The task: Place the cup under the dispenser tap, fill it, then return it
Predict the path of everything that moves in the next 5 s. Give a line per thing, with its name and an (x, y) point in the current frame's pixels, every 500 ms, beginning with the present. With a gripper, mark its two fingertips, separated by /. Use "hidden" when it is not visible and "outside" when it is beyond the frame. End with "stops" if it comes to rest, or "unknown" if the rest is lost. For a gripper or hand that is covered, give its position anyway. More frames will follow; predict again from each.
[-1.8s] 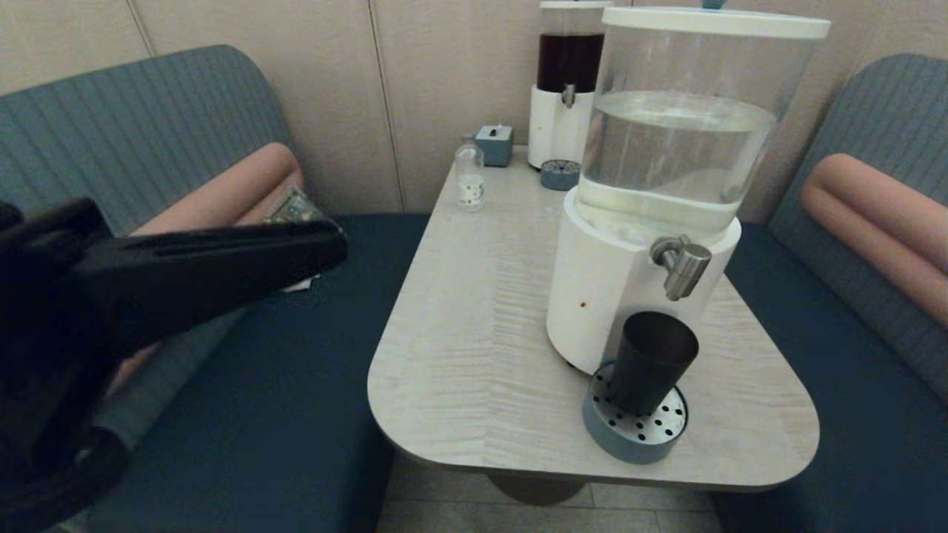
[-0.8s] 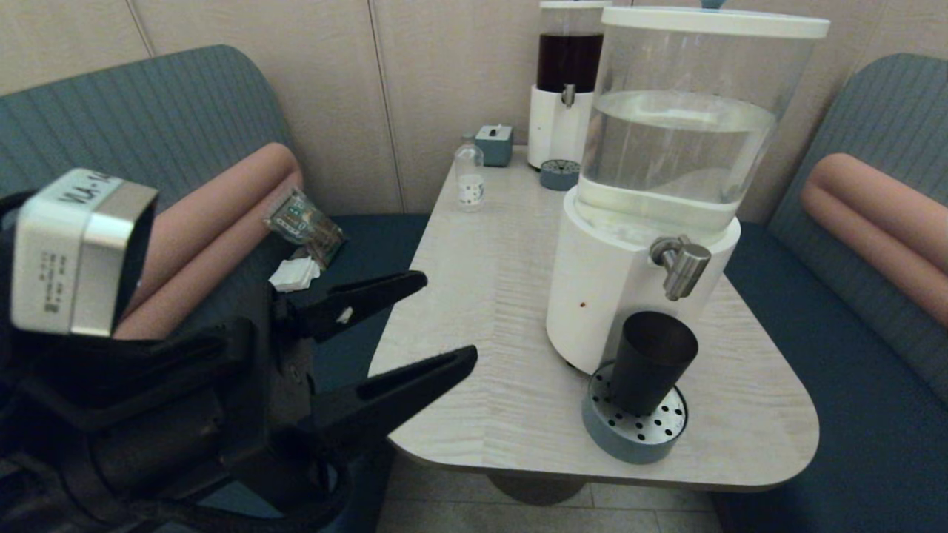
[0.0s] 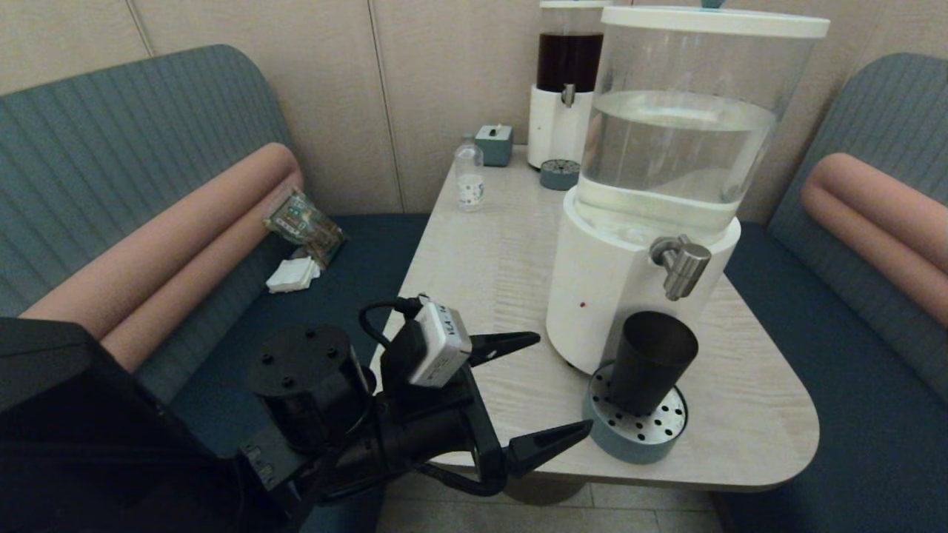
robot's left gripper: (535, 333)/(587, 416) (564, 340)/(617, 420) (581, 345)/(634, 422) (592, 339)/(644, 409) (598, 338)/(648, 406) (604, 331)/(655, 397) (609, 335)/(659, 401) (618, 333)/(669, 399) (624, 334)/(675, 400) (627, 331)/(679, 396) (636, 338)/(669, 380)

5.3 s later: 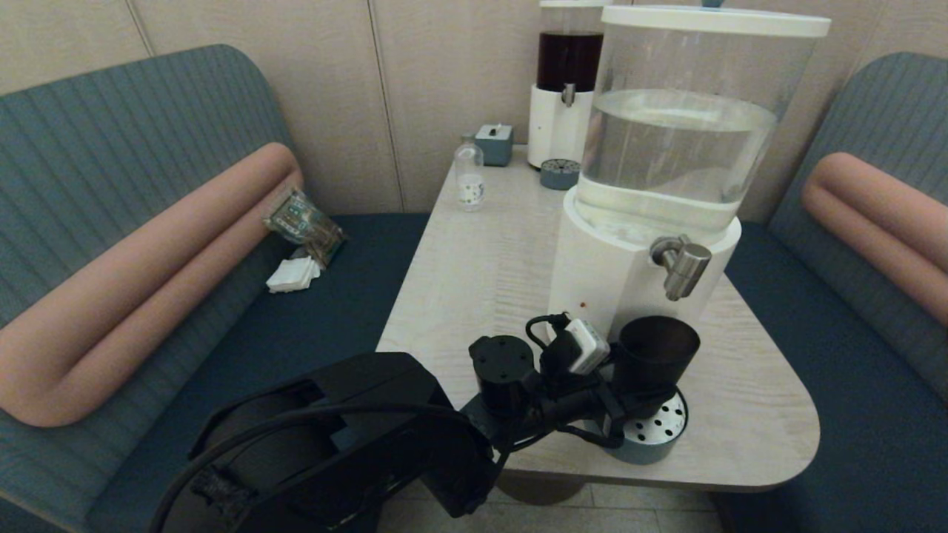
black cup: (652, 367) (634, 379) (568, 354) (466, 295) (432, 272) (438, 282) (440, 288) stops
robot's left gripper: (637, 343)/(667, 380) (625, 359)/(655, 398) (577, 346)/(607, 384) (444, 273)/(471, 294) (423, 258)/(448, 274) (433, 272)/(456, 286) (434, 279)/(458, 293) (428, 277)/(464, 298) (413, 303)/(454, 329) (374, 306)/(423, 342) (314, 280)/(324, 287)

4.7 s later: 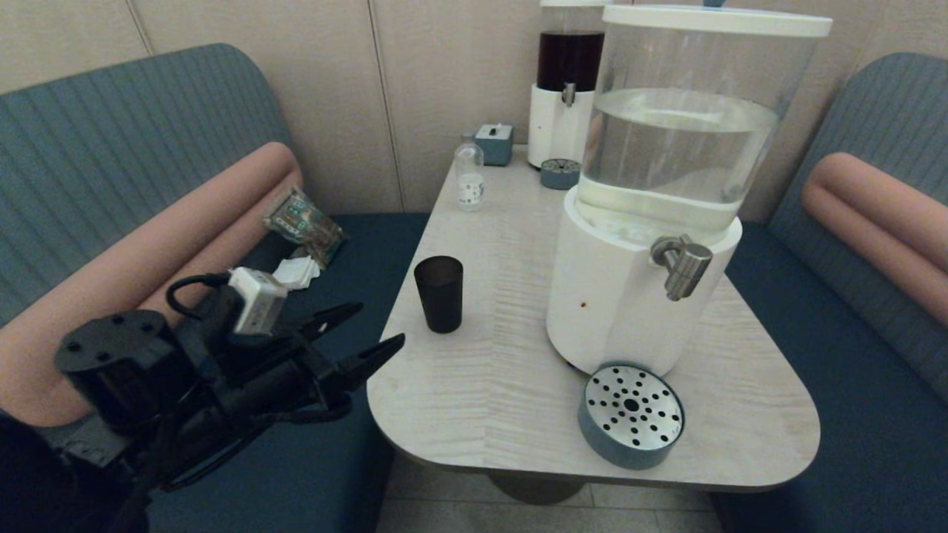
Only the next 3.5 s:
robot's left gripper: (359, 303)/(399, 333) (269, 256)/(270, 257) outside outside outside outside outside outside

